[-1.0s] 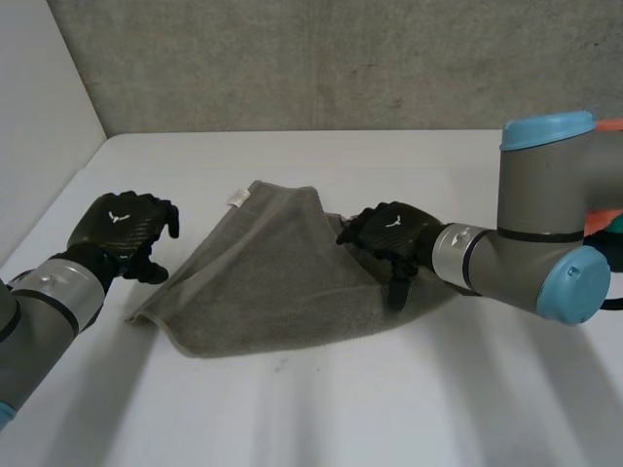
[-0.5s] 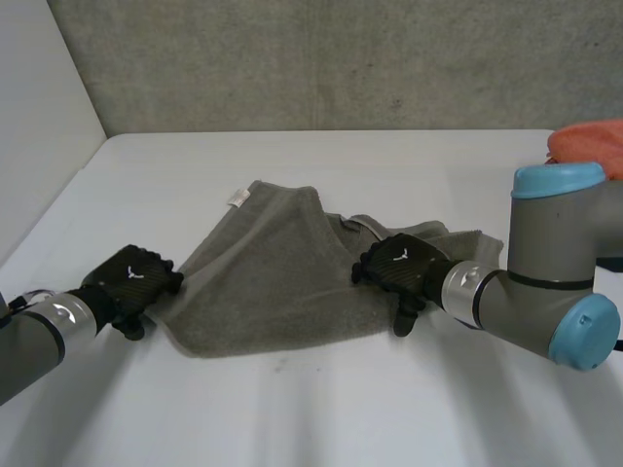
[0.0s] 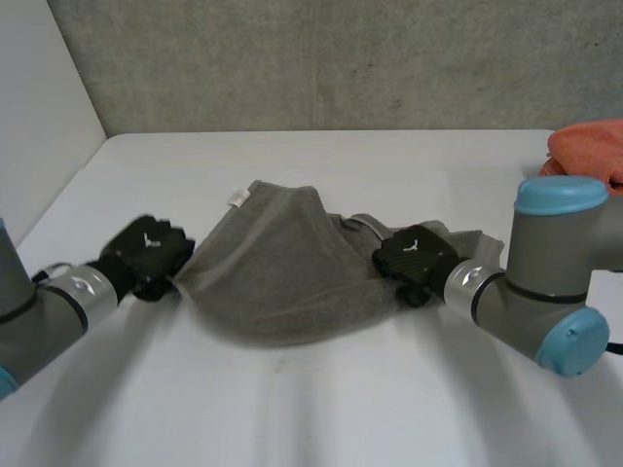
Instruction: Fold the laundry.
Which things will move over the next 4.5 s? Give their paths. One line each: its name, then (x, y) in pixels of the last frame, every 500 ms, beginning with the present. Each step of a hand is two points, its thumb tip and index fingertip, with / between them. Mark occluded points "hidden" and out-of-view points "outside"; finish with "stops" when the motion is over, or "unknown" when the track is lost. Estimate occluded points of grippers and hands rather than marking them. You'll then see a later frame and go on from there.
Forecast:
gray towel: (306, 270) (307, 209) (290, 259) (281, 202) (286, 216) (326, 270) (329, 110) (332, 130) (336, 195) (340, 259)
left robot hand: (166, 288)/(176, 274) (149, 127)/(156, 101) (201, 162)/(211, 139) (201, 58)/(223, 23) outside (185, 216)/(191, 204) (153, 94)/(158, 78) (153, 122)/(160, 106) (162, 188)/(171, 172) (170, 253)/(182, 239)
right robot hand: (401, 295)/(387, 276) (441, 111)/(426, 88) (399, 250)/(365, 195) (412, 300)/(405, 238) (440, 262)/(439, 240) (511, 190)/(494, 174) (517, 86)/(508, 68) (517, 121)/(509, 104) (515, 191)/(507, 175) (513, 260)/(505, 246)

